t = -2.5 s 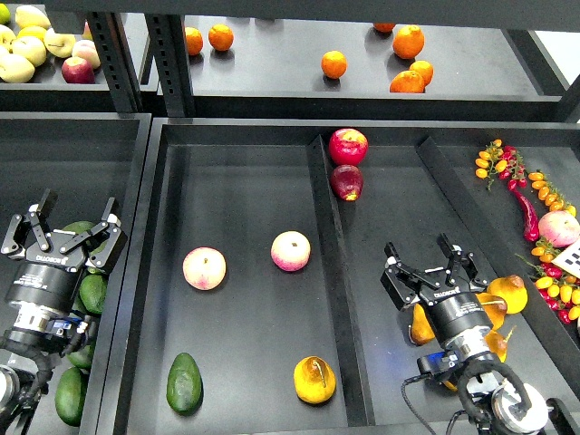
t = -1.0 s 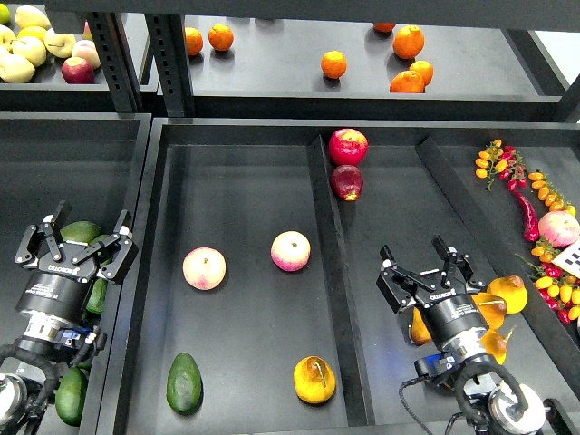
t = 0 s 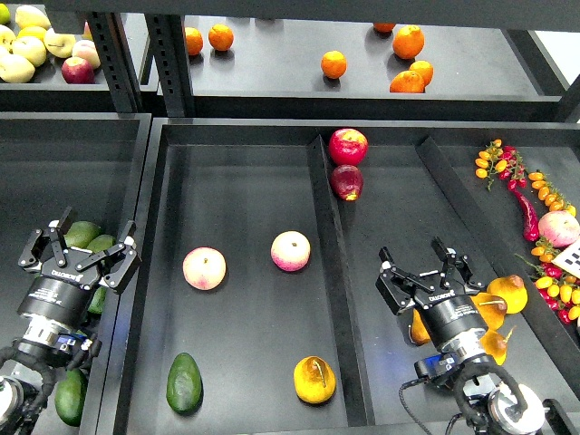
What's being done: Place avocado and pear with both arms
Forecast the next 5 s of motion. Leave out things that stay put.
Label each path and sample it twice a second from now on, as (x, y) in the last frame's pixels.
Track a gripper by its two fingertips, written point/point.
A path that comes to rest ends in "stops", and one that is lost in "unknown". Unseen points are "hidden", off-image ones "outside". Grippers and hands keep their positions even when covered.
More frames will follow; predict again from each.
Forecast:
robot's left gripper: (86, 210)/(140, 226) (112, 196)/(157, 237) (157, 215)/(171, 271) (196, 237)/(172, 285) (251, 298)/(203, 314) (237, 345)/(188, 341) (205, 377)/(155, 369) (200, 390)/(150, 384) (201, 394)/(152, 391) (201, 387)/(152, 385) (198, 385)/(149, 383)
robot's right gripper: (432, 247)/(385, 255) (434, 252)/(388, 259) (442, 251)/(395, 257) (448, 256)/(402, 260) (469, 242)/(422, 242) (470, 222)/(422, 223) (468, 207)/(420, 209) (464, 206)/(416, 208) (463, 203)/(416, 205) stops

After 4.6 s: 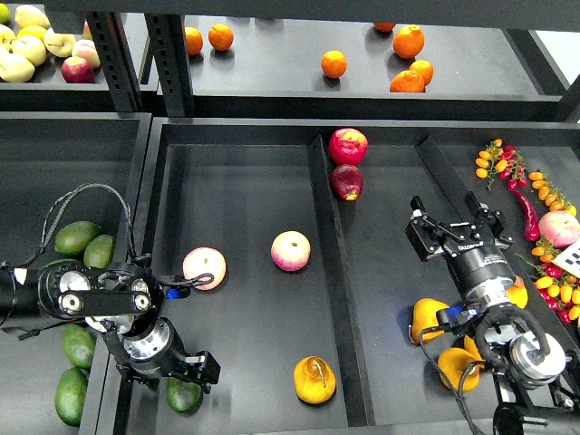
dark green avocado: (184, 383) (184, 383) (184, 383) (190, 389) (190, 366) (180, 312) (134, 271) (36, 289) (17, 333) (24, 375) (36, 386)
robot's left gripper: (200, 388)/(151, 385) (200, 386)/(151, 383) (196, 384)/(159, 384) (191, 382)/(170, 382) (191, 385)/(179, 386) (208, 307)/(196, 310) (117, 253)/(104, 259) (20, 271)/(6, 280) (2, 332)/outside (18, 374)/outside (37, 371)/outside

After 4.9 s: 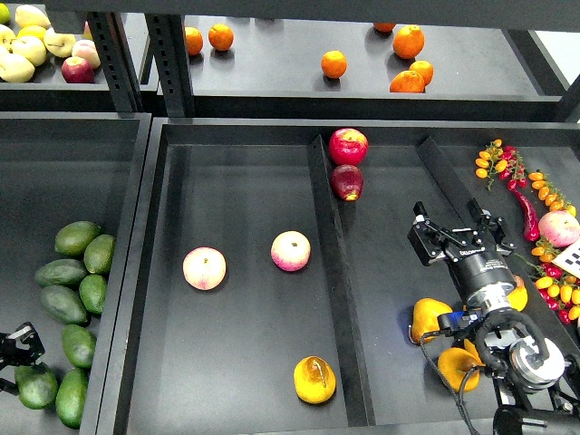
robot's left gripper: (36, 373)/(0, 401) (49, 310)/(7, 349) (53, 174)/(45, 226) (100, 132)/(131, 181) (78, 190)/(126, 216) (88, 211)/(137, 234) (83, 232)/(133, 253) (78, 261)/(127, 281) (76, 268)/(125, 288) (70, 274)/(120, 293) (67, 282)/(117, 301)
robot's right gripper: (465, 209)/(418, 211) (465, 211)/(418, 212) (462, 225)/(415, 227) (435, 254)/(389, 262) (411, 270)/(371, 304) (417, 290)/(400, 341) (385, 331)/(380, 383) (340, 339)/(331, 390) (329, 345)/(320, 389) (324, 354)/(317, 387) (318, 366)/(317, 373)

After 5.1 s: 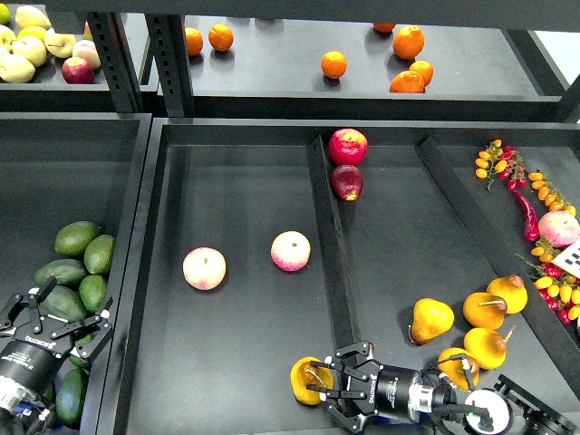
yellow pear: (312, 381) (312, 376) (326, 355) (409, 283) (411, 322) (407, 359) (408, 362) (410, 358) stops
robot's left gripper: (66, 283)/(116, 302) (65, 287)/(115, 306) (66, 288)/(116, 307) (68, 291)/(117, 310) (68, 292)/(117, 311) (67, 295)/(116, 313) (64, 306)/(113, 324) (63, 308)/(113, 326) (70, 294)/(120, 313) (57, 202)/(111, 214) (59, 202)/(114, 210)
robot's right gripper: (318, 365)/(316, 370) (316, 359)/(314, 364) (341, 282)/(339, 287) (426, 272)/(423, 277) (427, 333)/(423, 339) (419, 345)/(413, 359) (432, 334)/(413, 372) (437, 266)/(412, 307) (412, 164)/(373, 195) (411, 156)/(367, 172) (423, 207)/(379, 222)

